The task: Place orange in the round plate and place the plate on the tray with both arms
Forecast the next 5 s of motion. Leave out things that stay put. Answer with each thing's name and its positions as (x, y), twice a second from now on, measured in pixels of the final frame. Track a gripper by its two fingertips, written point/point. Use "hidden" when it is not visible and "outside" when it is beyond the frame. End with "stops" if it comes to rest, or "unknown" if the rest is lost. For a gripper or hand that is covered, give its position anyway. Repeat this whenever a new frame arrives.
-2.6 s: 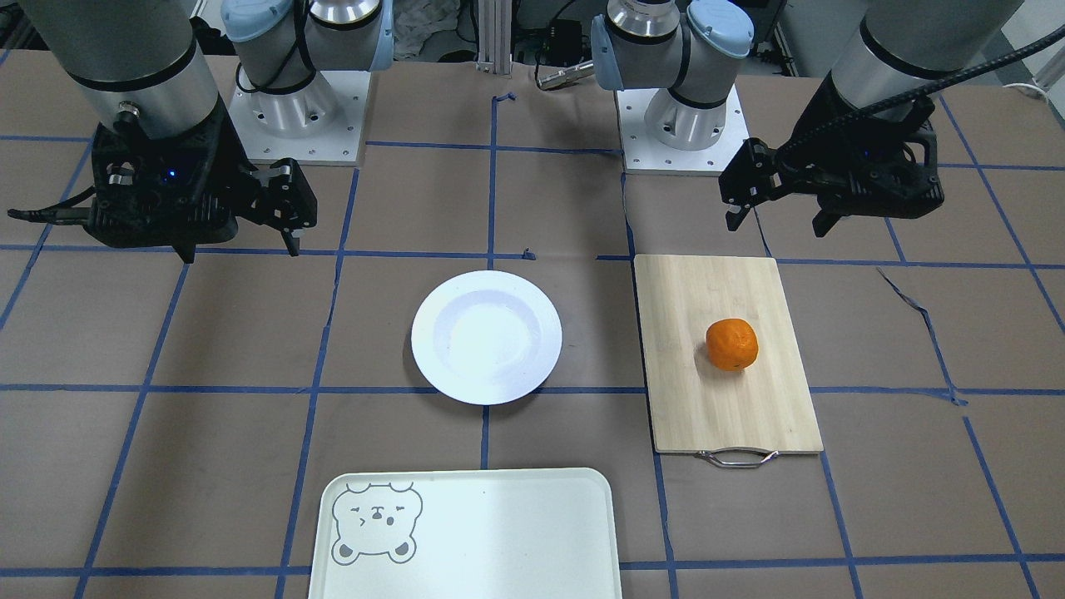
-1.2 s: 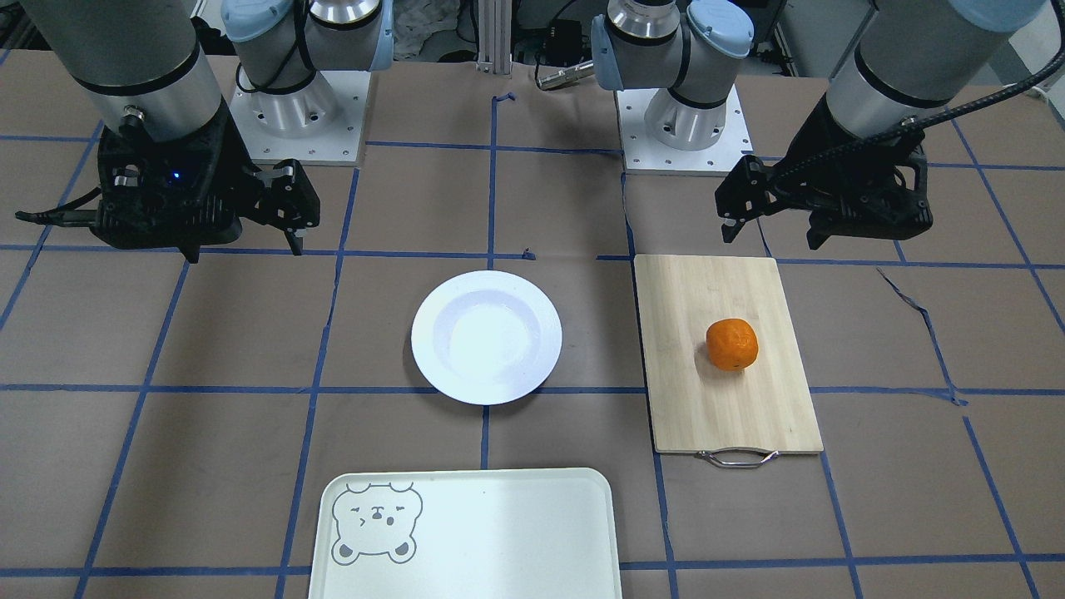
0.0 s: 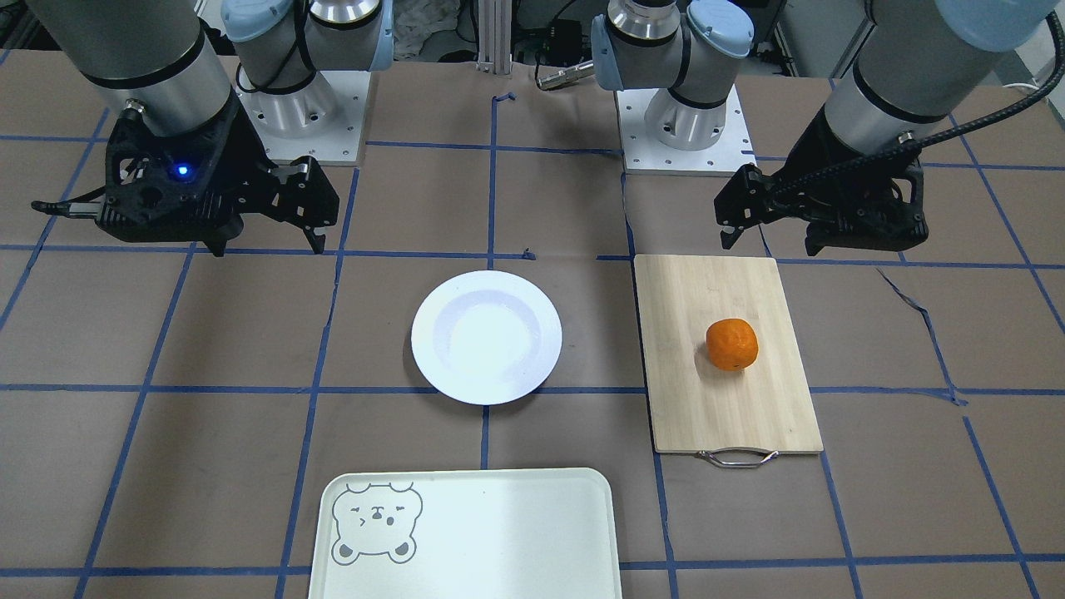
orange: (730, 344) (730, 344) (730, 344) (730, 344) (731, 344) (733, 344) (741, 349) (700, 356) (598, 361) (527, 359) (493, 354)
robot's left gripper: (804, 248)/(727, 244) (808, 255)/(734, 252) (824, 274)/(757, 275) (799, 302)/(739, 304) (776, 331)/(721, 334) (765, 346)/(713, 349) (761, 351)/(721, 353) (749, 365)/(707, 374) (624, 362)/(583, 375) (536, 366)/(495, 377) (534, 357)/(484, 369)

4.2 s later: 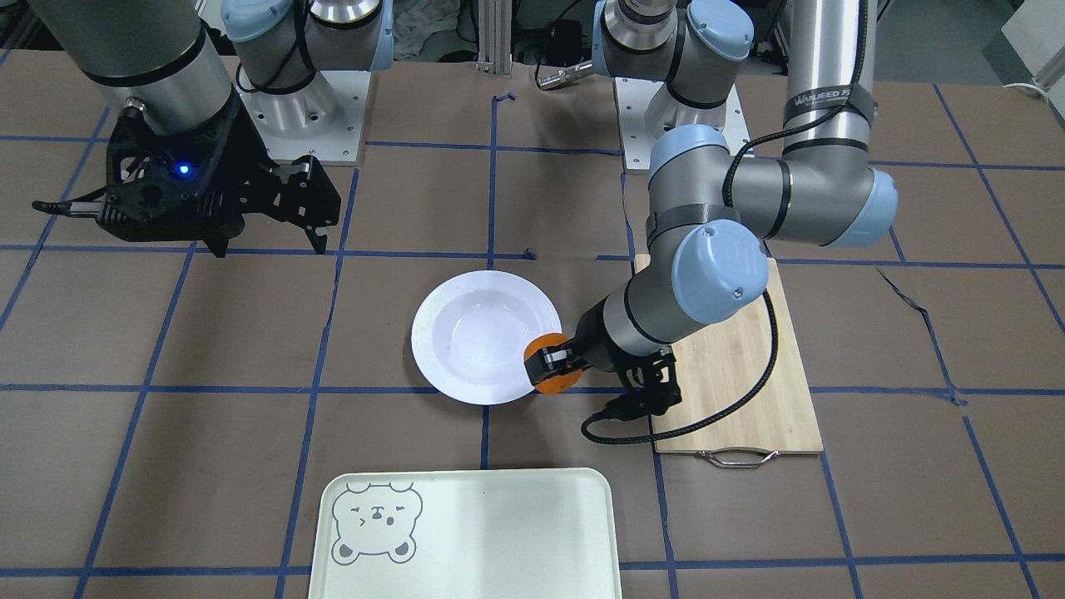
orange: (551, 363) (508, 357) (494, 354) (495, 354) (496, 354) (496, 354) (496, 354) (496, 354) (493, 356) (491, 358) (502, 418)
white round plate: (486, 336) (486, 336) (486, 336) (486, 336) (486, 336) (486, 336) (486, 336) (486, 336) (483, 338) (479, 339) (484, 401)
robot's left gripper: (578, 364)/(537, 376) (518, 360)/(477, 370) (568, 365)/(508, 378) (730, 396)/(664, 409) (837, 366)/(771, 385) (850, 338)/(784, 358) (851, 336)/(784, 356) (849, 336)/(783, 356) (847, 337)/(781, 357) (845, 337)/(779, 357) (838, 336)/(773, 355)
robot's right gripper: (319, 246)/(229, 250) (317, 247)/(226, 250) (313, 249)/(223, 252) (334, 276)/(248, 284) (392, 326)/(325, 335) (439, 328)/(387, 335) (452, 331)/(404, 335) (462, 328)/(418, 331) (456, 330)/(433, 330) (440, 336)/(434, 336) (433, 367)/(428, 367)

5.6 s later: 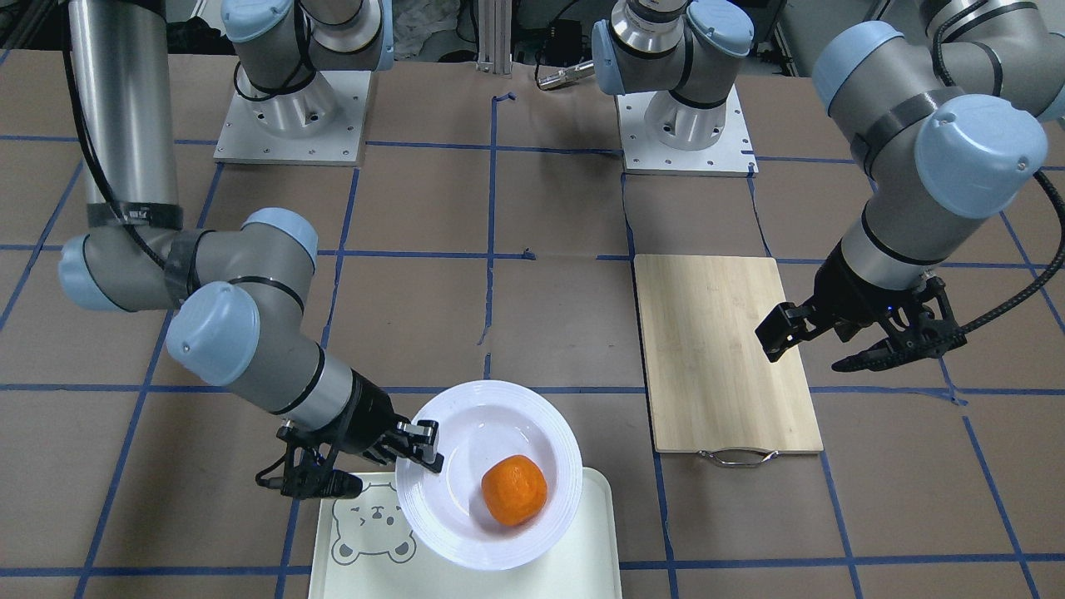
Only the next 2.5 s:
orange: (514, 489) (504, 523) (493, 556) (486, 581) stops
white round plate: (489, 474) (490, 500) (490, 525) (491, 544) stops
robot's right gripper: (440, 463)/(436, 463) (445, 533)/(441, 532) (439, 552)/(411, 546) (402, 584)/(342, 575) (317, 439)/(234, 443) (271, 247)/(174, 255)

